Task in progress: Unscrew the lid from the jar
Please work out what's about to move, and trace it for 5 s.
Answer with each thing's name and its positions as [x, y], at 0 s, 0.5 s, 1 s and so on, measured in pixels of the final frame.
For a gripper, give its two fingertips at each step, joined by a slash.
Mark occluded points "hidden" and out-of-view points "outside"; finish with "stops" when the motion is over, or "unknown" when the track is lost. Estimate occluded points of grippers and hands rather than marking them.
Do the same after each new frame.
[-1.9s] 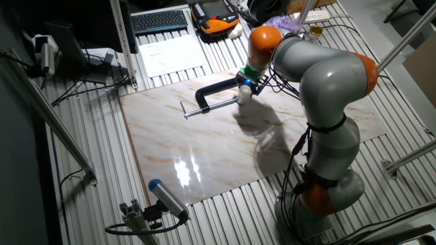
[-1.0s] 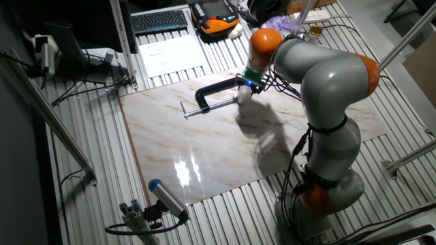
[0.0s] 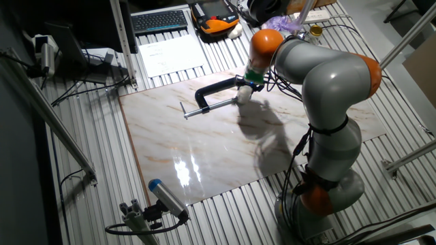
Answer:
white jar lid: [245, 91] [246, 91] [246, 91] [246, 91] [246, 90] [247, 89] [250, 88] [254, 88] [258, 87] [260, 87] [263, 88]
gripper: [238, 88]/[250, 92] [238, 89]/[250, 90] [238, 90]/[250, 90] [238, 89]/[250, 89] [238, 86]/[250, 86] [240, 86]/[252, 85] [243, 87]/[255, 86] [247, 85]/[259, 84] [251, 85]/[263, 85] [253, 87]/[265, 86] [255, 87]/[267, 86]

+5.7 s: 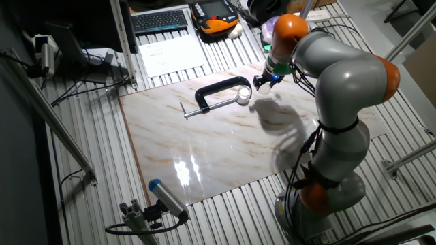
white jar lid: [264, 89] [265, 90] [265, 90] [265, 91] [266, 92] [265, 93] [264, 95] [264, 96] stops

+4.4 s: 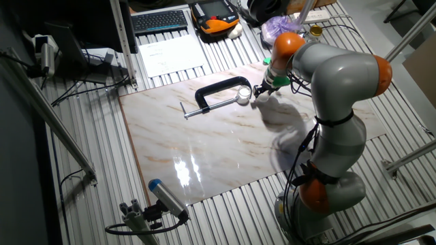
gripper: [256, 96]/[267, 94] [256, 96]/[266, 94] [254, 95]/[269, 93] [255, 91]/[270, 89] [257, 91]/[266, 89] [261, 89]/[263, 89] [258, 87]/[258, 87] [257, 81]/[257, 81] [256, 72]/[256, 72] stops

